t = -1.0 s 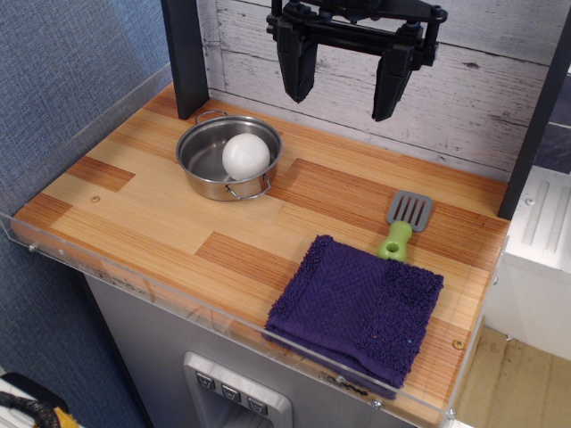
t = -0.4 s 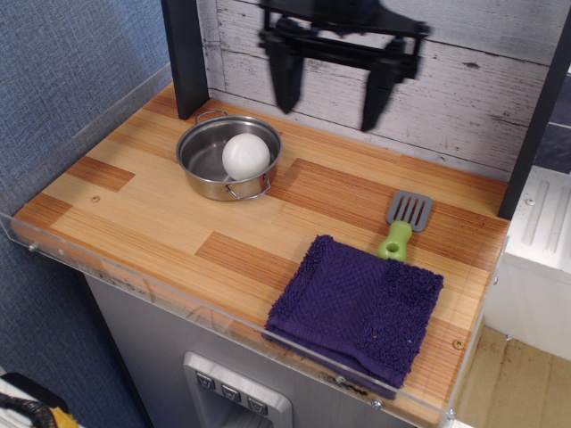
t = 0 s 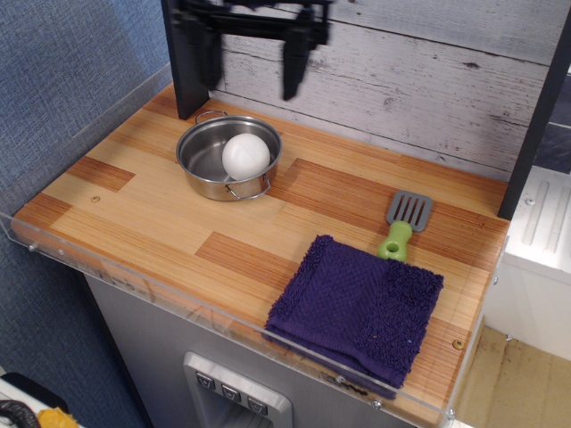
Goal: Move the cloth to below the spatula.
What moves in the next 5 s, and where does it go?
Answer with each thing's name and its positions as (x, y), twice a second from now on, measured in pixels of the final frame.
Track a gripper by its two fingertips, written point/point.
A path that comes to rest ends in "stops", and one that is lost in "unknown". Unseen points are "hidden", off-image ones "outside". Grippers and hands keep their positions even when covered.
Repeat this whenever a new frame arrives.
purple folded cloth: (355, 311) (355, 311) (355, 311) (355, 311) (355, 311) (355, 311) (355, 311) (315, 296) (277, 274) stops
black robot gripper: (211, 87)/(288, 99) (204, 104)/(275, 118) (312, 170)/(386, 196) (309, 228)/(394, 257) (311, 260)/(398, 289) (336, 295)/(415, 330) (338, 334)/(413, 369) (285, 327)/(353, 357) (208, 342)/(277, 367) (170, 323)/(240, 344) (165, 256)/(238, 267)

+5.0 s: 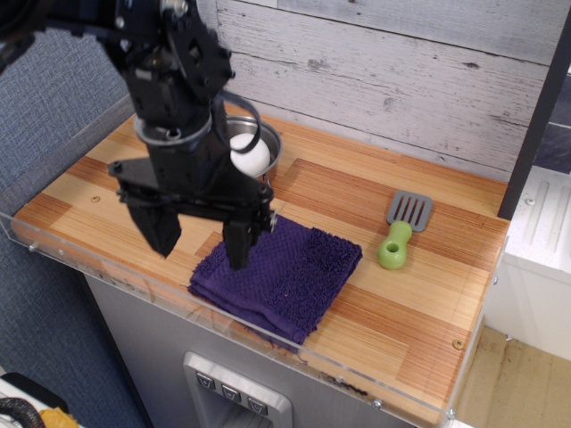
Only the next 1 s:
black robot gripper: (165, 256)/(238, 267) (180, 238)/(253, 250) (194, 219)/(269, 233)

